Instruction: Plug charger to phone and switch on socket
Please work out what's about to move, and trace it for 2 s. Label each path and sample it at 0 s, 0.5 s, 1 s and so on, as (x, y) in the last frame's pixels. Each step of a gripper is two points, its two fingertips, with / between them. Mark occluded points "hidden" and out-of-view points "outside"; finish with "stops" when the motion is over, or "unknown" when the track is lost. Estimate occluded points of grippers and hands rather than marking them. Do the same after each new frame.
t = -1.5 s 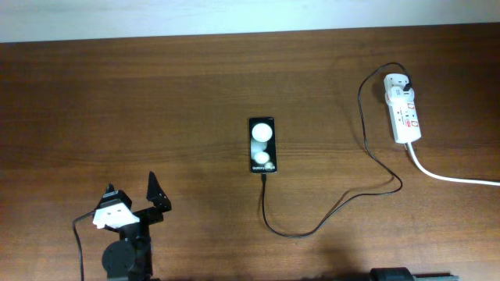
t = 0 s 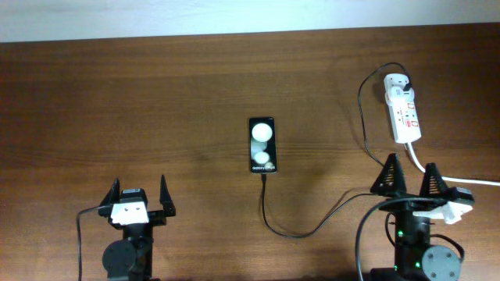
robot's right gripper: (394, 154)/(431, 163) (365, 165)/(405, 170) stops

